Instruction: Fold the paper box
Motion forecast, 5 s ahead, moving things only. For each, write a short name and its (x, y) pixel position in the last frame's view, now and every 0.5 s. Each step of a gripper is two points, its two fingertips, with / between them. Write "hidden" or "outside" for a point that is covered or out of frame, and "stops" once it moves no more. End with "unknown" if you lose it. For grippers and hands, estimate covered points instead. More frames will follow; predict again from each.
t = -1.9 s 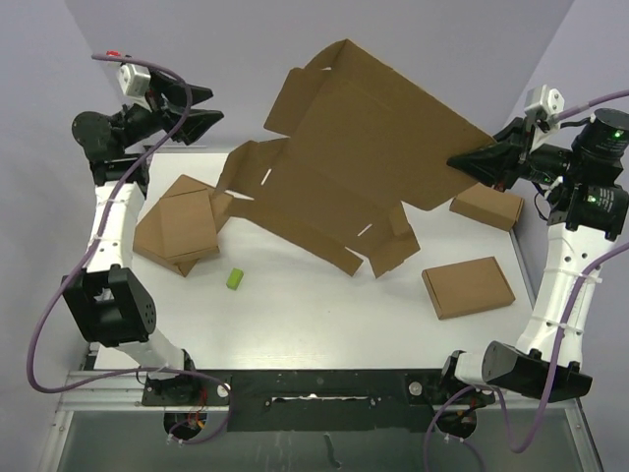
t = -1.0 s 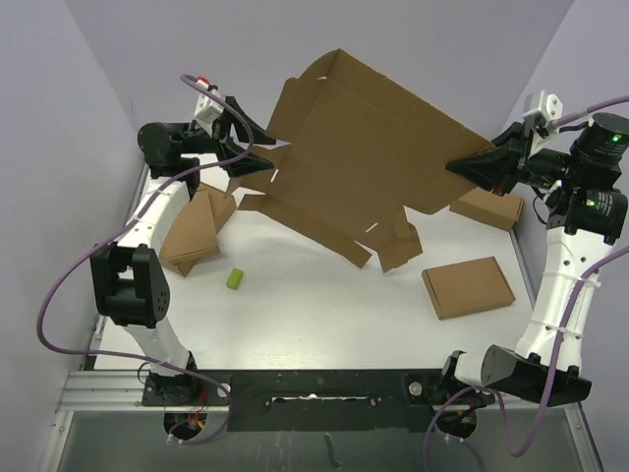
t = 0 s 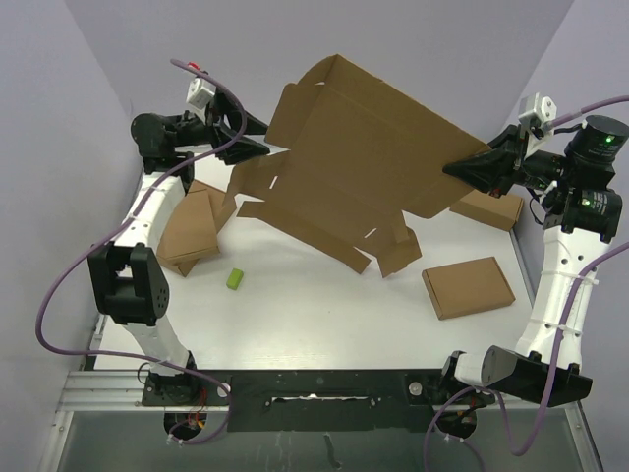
brown cardboard box with lid and flaps: (346, 166) (346, 168) (346, 169) (351, 176) (355, 181) (356, 182) (354, 187) stops
robot's left gripper: (270, 130)/(269, 148) (277, 137)/(275, 156) (285, 147)/(283, 165) (297, 153)/(294, 170) (299, 163)/(297, 173) (304, 167)/(303, 172) (272, 150)/(271, 172) (282, 158)/(280, 180) (298, 167)/(294, 189) (310, 181)/(308, 186) (306, 168)/(301, 189)

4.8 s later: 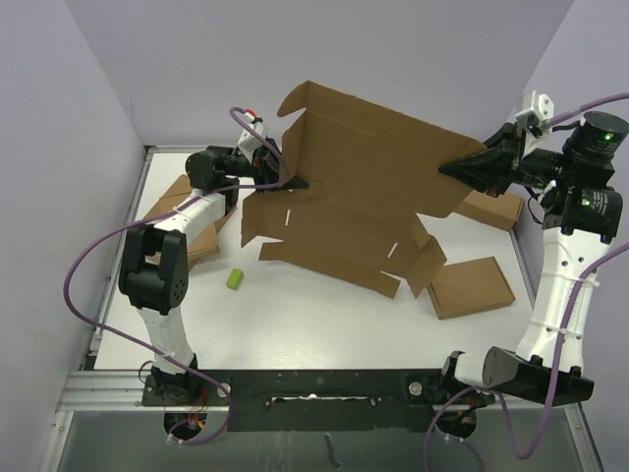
brown cardboard box with lid and flaps: (355, 191) (359, 183) (364, 176) (367, 176) (370, 177) (371, 179) (372, 181) stops
robot's left gripper: (308, 182)/(308, 184) (237, 150)/(247, 168) (222, 205)/(231, 207) (263, 246)/(278, 249) (274, 218)/(293, 226) (286, 222)/(287, 222) (270, 221)/(275, 222) (281, 222)/(282, 222) (280, 221)/(282, 221) stops
robot's right gripper: (439, 165)/(440, 163) (440, 161)/(441, 159) (444, 150)/(445, 147) (443, 149)/(444, 147) (442, 151)/(443, 149) (440, 151)/(442, 150) (439, 153)/(440, 152) stops

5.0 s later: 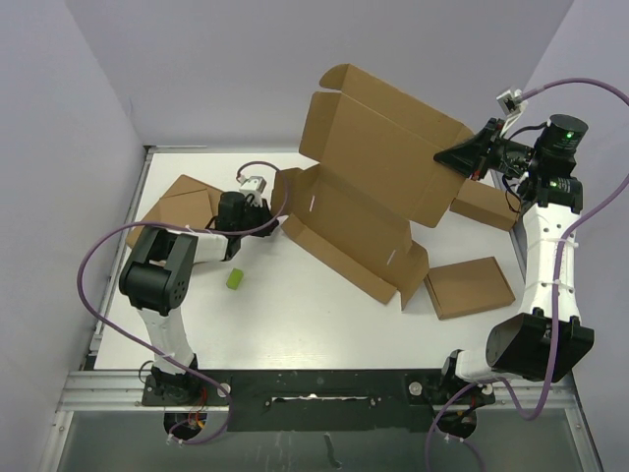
brown cardboard box with lid and flaps: (370, 185) (369, 186) (369, 188) (369, 189) (367, 189) (364, 189) (357, 190) (341, 196) (335, 208) stops
robot's left gripper: (277, 222)/(278, 222) (303, 227)/(305, 228) (304, 244)/(305, 244) (302, 243)/(305, 244) (243, 204)/(263, 207) (243, 194)/(264, 197) (266, 199)/(268, 199) (261, 229)/(262, 230) (255, 248)/(257, 248) (269, 253)/(270, 253) (268, 253)/(278, 258)
robot's right gripper: (435, 155)/(436, 154) (434, 155)/(435, 154) (434, 155)/(435, 154) (433, 157)/(434, 156) (433, 158)/(434, 157) (431, 158)/(432, 156) (428, 159)/(429, 158) (389, 157)/(389, 155) (384, 183)/(385, 181) (390, 181)/(390, 179) (394, 182)/(394, 181)

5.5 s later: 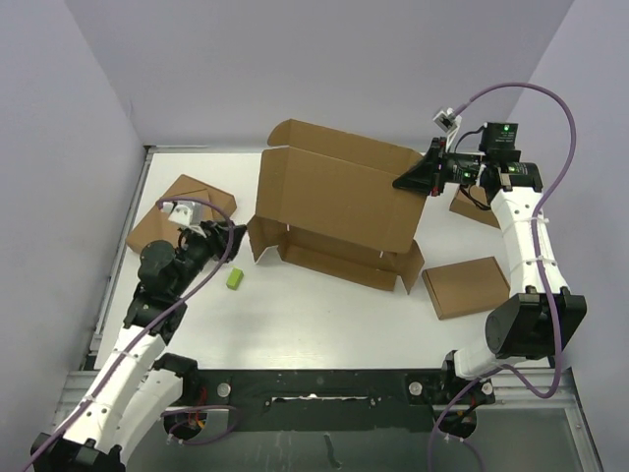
robot's left gripper: (235, 222)/(245, 225) (230, 220)/(238, 221) (255, 214)/(261, 218) (263, 233)/(270, 239) (276, 232)/(285, 243) (282, 227)/(292, 236) (286, 224)/(288, 226) (284, 224)/(290, 228) (284, 221)/(285, 222) (272, 230)/(279, 233) (268, 234)/(282, 239)
robot's right gripper: (394, 183)/(395, 181) (394, 183)/(395, 181) (394, 183)/(395, 181) (395, 182)/(395, 181) (395, 182)/(395, 181) (394, 182)/(395, 181) (393, 182)/(394, 181) (388, 178)/(389, 177) (389, 176)/(389, 175) (389, 169)/(390, 168) (389, 171)/(390, 171)

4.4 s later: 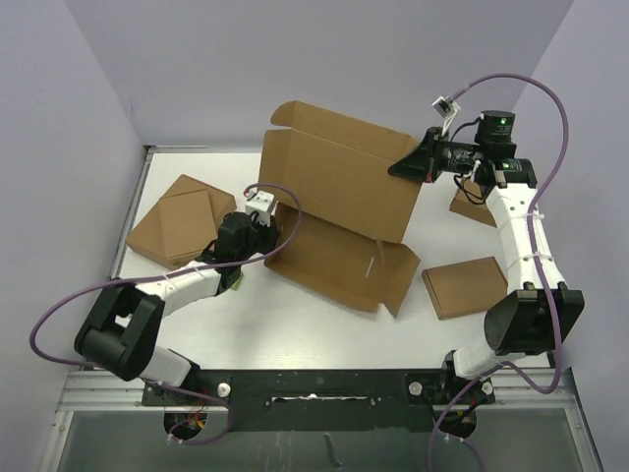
robot's left gripper: (274, 230)/(279, 232) (269, 234)/(283, 239) (271, 228)/(281, 231) (278, 226)/(280, 226) (271, 237)/(280, 240) (270, 240)/(278, 243) (273, 238)/(278, 240) (252, 225)/(278, 232) (236, 177)/(252, 179) (262, 145)/(269, 155) (283, 160)/(284, 163)

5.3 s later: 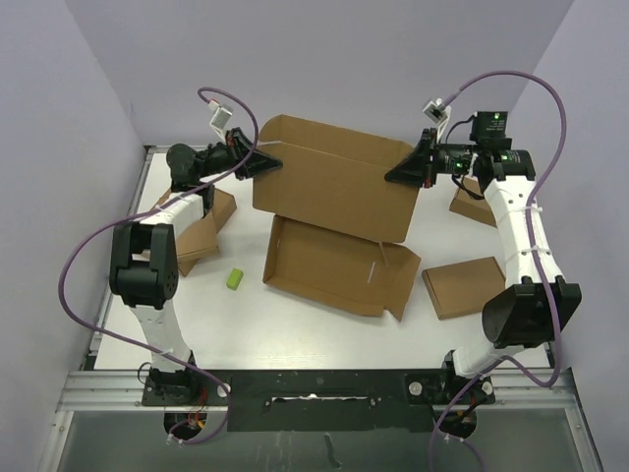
brown cardboard box with lid and flaps: (335, 217) (331, 216) (327, 214) (323, 212) (324, 211) (321, 207) (323, 215) (323, 218) (320, 226) (321, 229) (322, 231)
robot's left gripper: (281, 161)/(281, 162) (268, 181)/(268, 181) (261, 181)/(261, 182) (262, 183)/(262, 183) (262, 183)/(262, 184) (258, 183)/(259, 183) (265, 197)/(266, 197) (265, 197)/(266, 198) (265, 201)/(266, 202) stops
robot's right gripper: (384, 177)/(385, 175) (395, 202)/(409, 186) (402, 238)/(420, 226) (392, 234)/(408, 223) (397, 228)/(398, 228) (397, 218)/(398, 217) (394, 224)/(395, 223) (383, 228)/(385, 227) (377, 237)/(383, 233) (396, 225)/(404, 222) (410, 226)/(411, 226)

